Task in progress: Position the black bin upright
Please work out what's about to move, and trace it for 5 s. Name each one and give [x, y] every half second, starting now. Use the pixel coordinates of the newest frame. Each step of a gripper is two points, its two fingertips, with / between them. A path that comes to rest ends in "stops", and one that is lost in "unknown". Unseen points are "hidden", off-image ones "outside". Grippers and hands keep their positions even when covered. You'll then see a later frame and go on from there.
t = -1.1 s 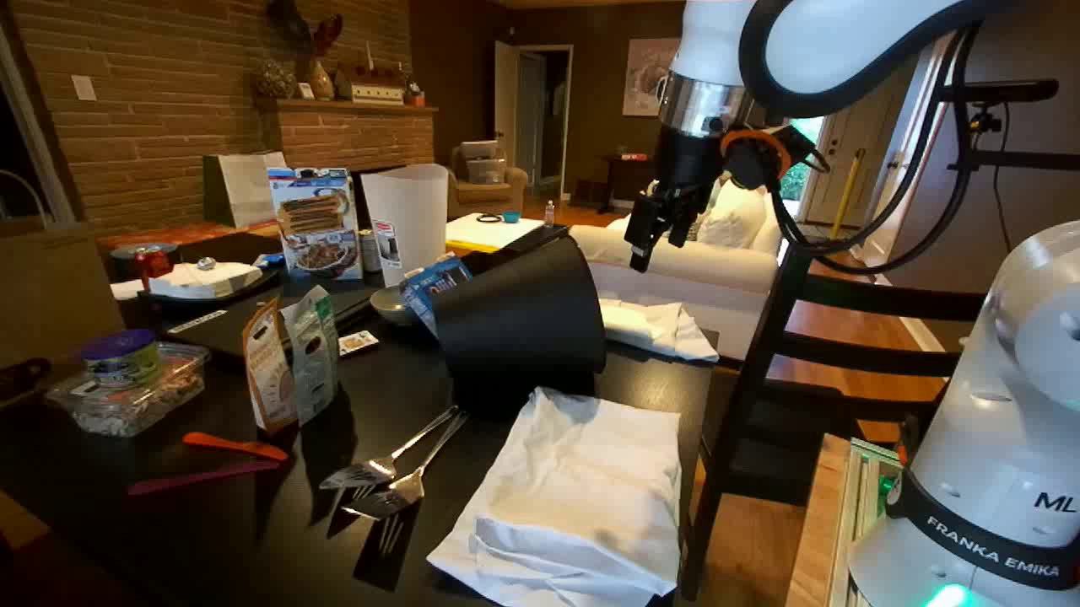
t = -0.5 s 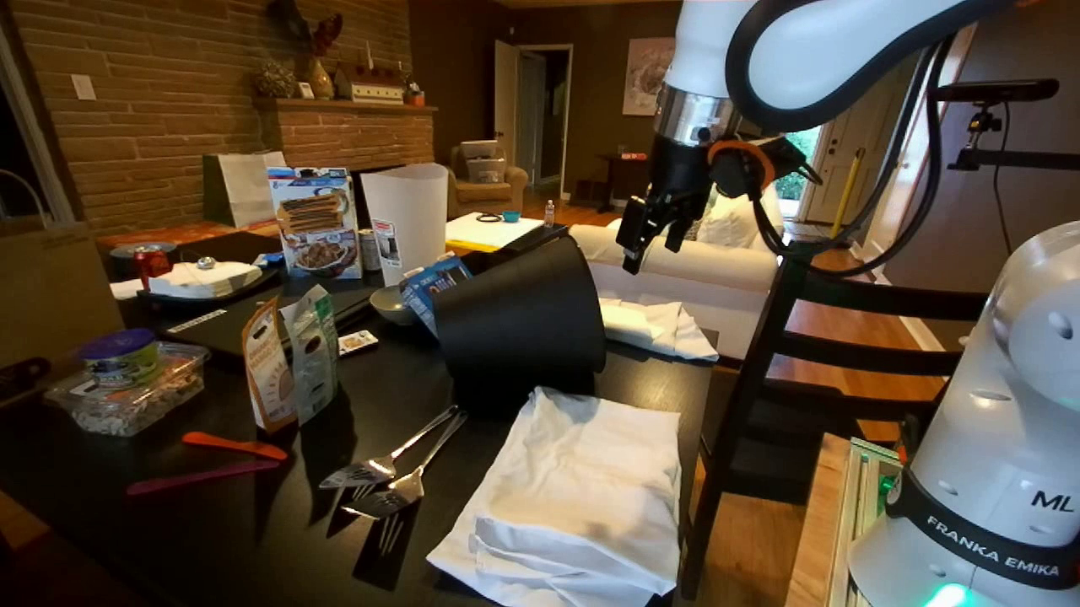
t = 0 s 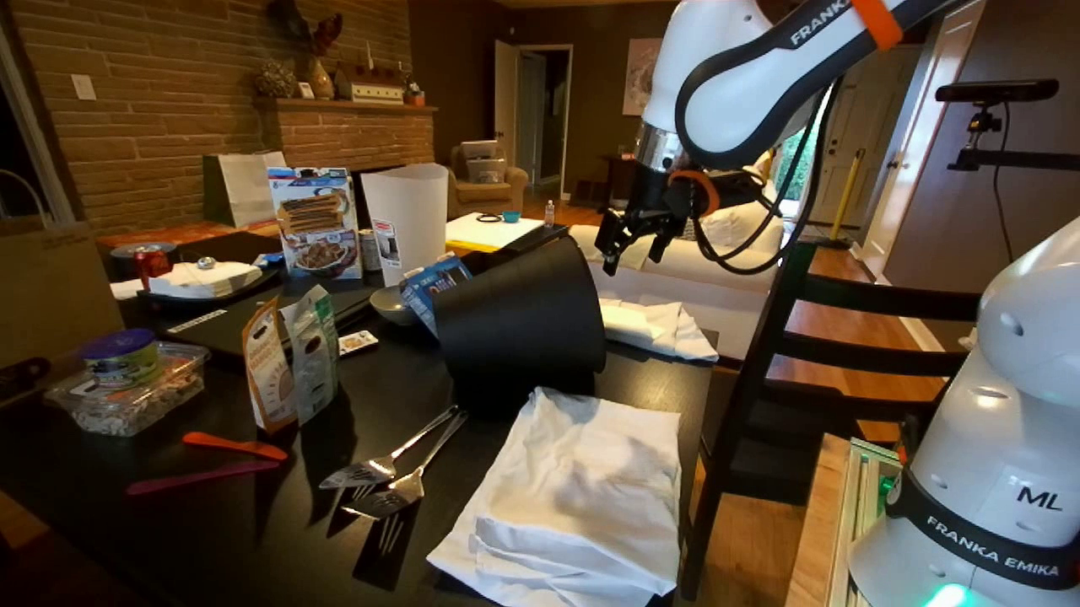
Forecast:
black bin: [521, 319] [521, 319] [521, 319] [522, 318] [524, 307] [536, 295] [566, 286] [570, 286] [561, 280] stops
gripper: [652, 259]/[610, 271] [630, 265]/[589, 271] [600, 267]/[559, 261] [584, 272]/[554, 265] [566, 259]/[550, 254] [556, 239]/[548, 238] [547, 247]/[545, 247] [544, 256]/[541, 257] [543, 254]/[541, 254] [536, 253]/[535, 254] [551, 250]/[550, 251]

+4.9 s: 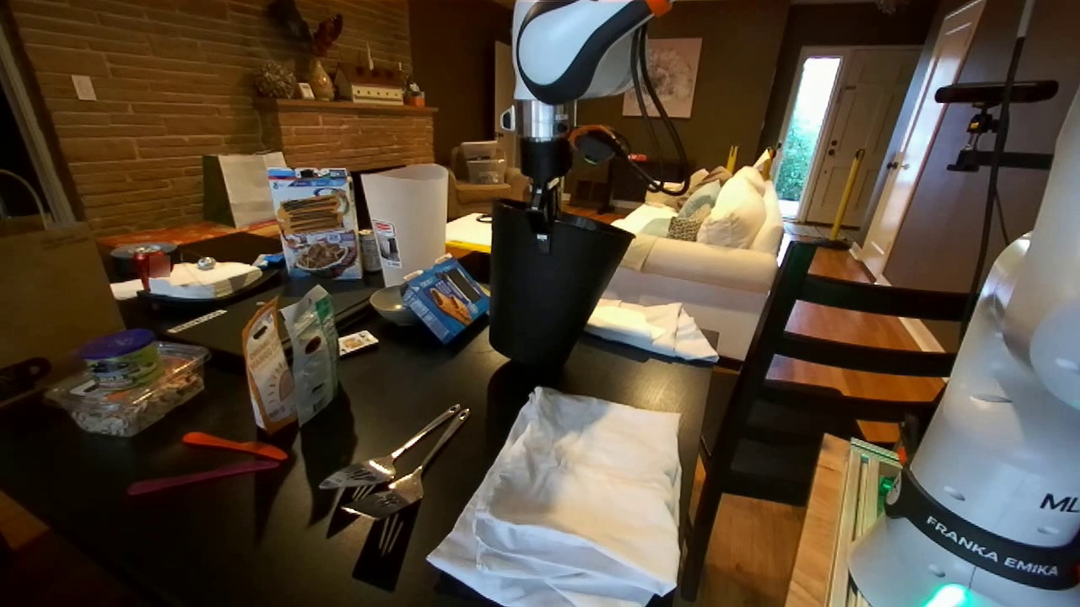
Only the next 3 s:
black bin: [553, 280] [557, 277] [562, 285] [563, 291] [565, 298] stops
gripper: [547, 251]/[546, 252] [559, 252]/[558, 254] [567, 259]/[567, 260] [576, 258]/[576, 266] [575, 236]/[577, 257] [567, 180]/[562, 205] [582, 129]/[557, 149]

